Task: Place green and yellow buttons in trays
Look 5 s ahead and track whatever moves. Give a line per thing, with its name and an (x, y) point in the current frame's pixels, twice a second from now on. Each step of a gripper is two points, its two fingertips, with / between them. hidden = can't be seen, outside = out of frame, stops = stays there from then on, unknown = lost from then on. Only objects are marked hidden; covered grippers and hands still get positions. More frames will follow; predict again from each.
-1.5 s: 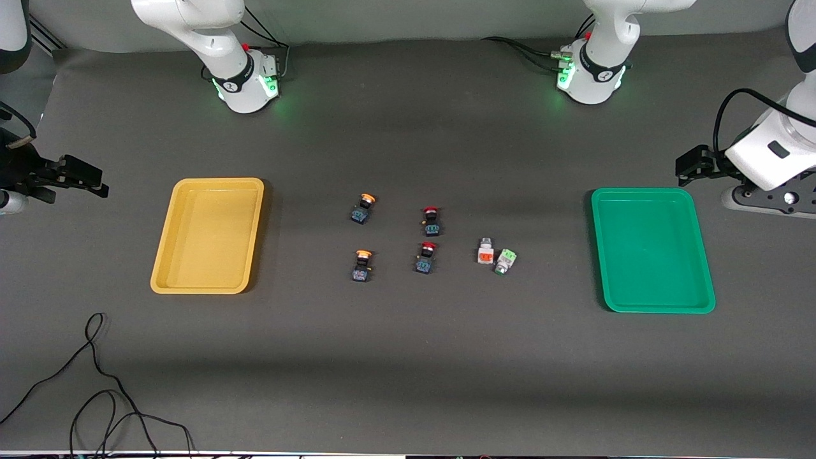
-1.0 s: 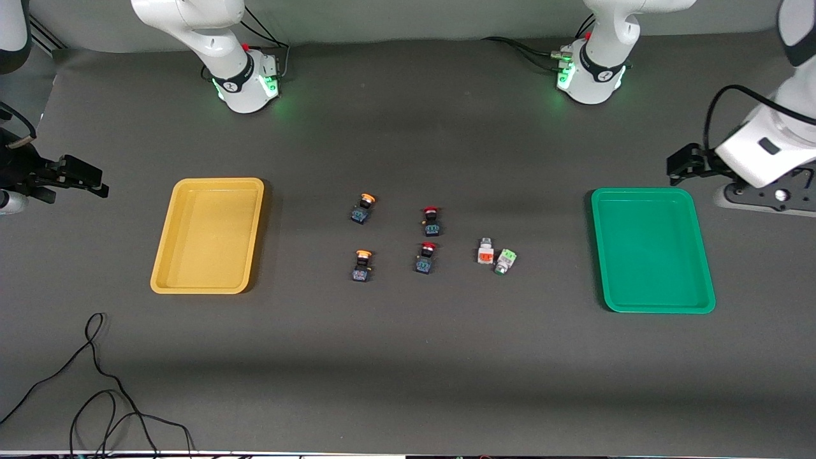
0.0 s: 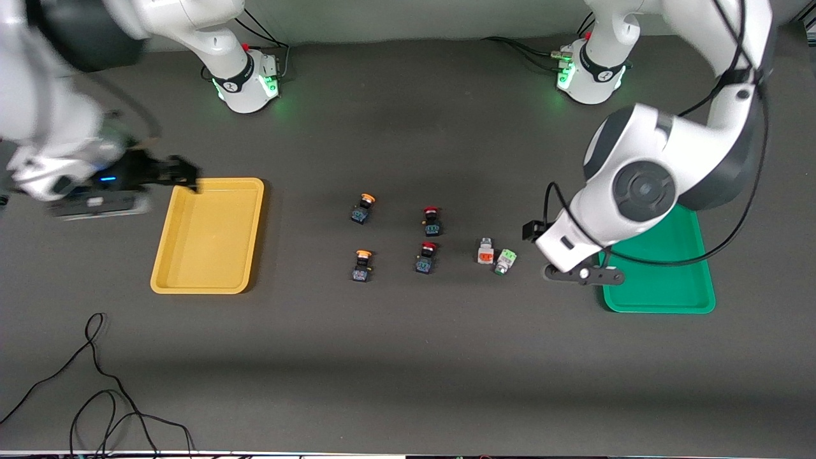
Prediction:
yellow-capped black button: (363, 208) (363, 208) (363, 208) (363, 208) (363, 208) (364, 206) (365, 204) hidden hidden hidden (176, 231)
white and green button: (505, 261) hidden hidden hidden hidden hidden hidden hidden hidden (660, 261) (631, 257)
robot's left gripper: (536, 238)/(580, 241) (507, 250)/(545, 255) (495, 243)/(528, 248) (496, 244)/(528, 249) (496, 248)/(529, 253) (495, 253)/(527, 258) (504, 257)/(519, 260) (510, 264)/(525, 266) (581, 253)/(599, 257) (656, 247)/(673, 252) (623, 243)/(639, 245)
robot's right gripper: (143, 195)/(190, 191) (294, 172)/(335, 178) (330, 174)/(366, 181) (339, 201)/(370, 207) (343, 212)/(371, 219) (354, 217)/(366, 220) (347, 201)/(362, 205) (283, 221)/(300, 222) (152, 246)/(171, 242) (138, 239)/(153, 235) (171, 238)/(185, 234)

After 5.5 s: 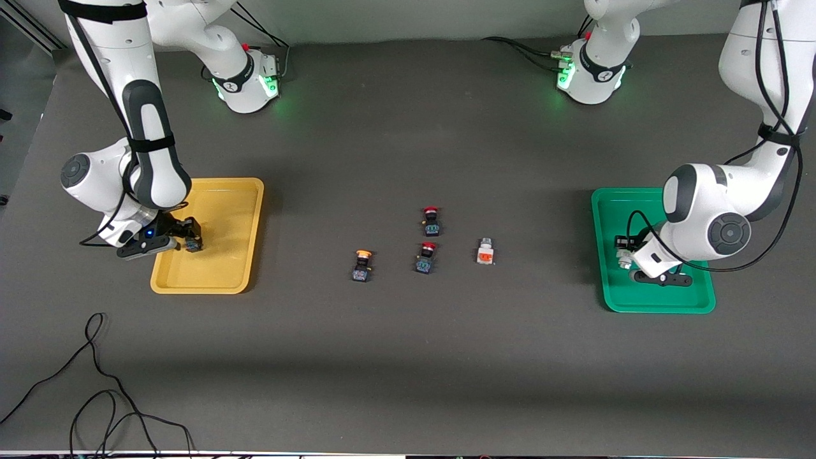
white and orange button: (486, 251) (486, 251) (486, 251) (486, 251) (486, 251) hidden hidden hidden hidden (637, 242) (675, 258)
robot's left gripper: (618, 245)/(633, 246) (616, 246)/(632, 247) (614, 248)/(649, 250) (602, 244)/(639, 247) (510, 252)/(548, 250) (464, 264)/(498, 263) (467, 259)/(499, 259) (478, 261)/(493, 262) (527, 254)/(544, 255) (638, 249)/(655, 254) (663, 263)/(678, 269)
robot's right gripper: (179, 247)/(198, 242) (162, 265)/(194, 254) (140, 278)/(178, 267) (243, 279)/(280, 274) (340, 261)/(375, 266) (340, 269)/(373, 276) (345, 274)/(369, 279) (357, 269)/(371, 271) (317, 245)/(334, 246) (191, 259)/(209, 256) (208, 256)/(222, 252)

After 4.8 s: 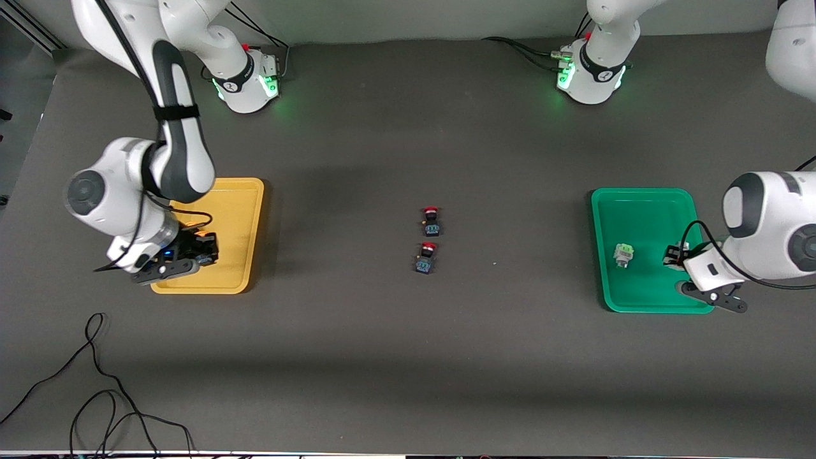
robot's left gripper: (667, 262)/(683, 267) (655, 262)/(670, 267) (657, 264)/(686, 273) (692, 242)/(735, 254) (711, 206)/(761, 216) (660, 195)/(712, 203) (664, 193)/(717, 201) (661, 189)/(717, 195) (654, 182)/(709, 188) (650, 186)/(704, 191) unknown
robot's right gripper: (199, 260)/(214, 256) (216, 256)/(230, 252) (207, 259)/(238, 251) (179, 252)/(216, 240) (150, 235)/(193, 223) (124, 217)/(169, 210) (84, 196)/(130, 192) (67, 190)/(114, 187) stops

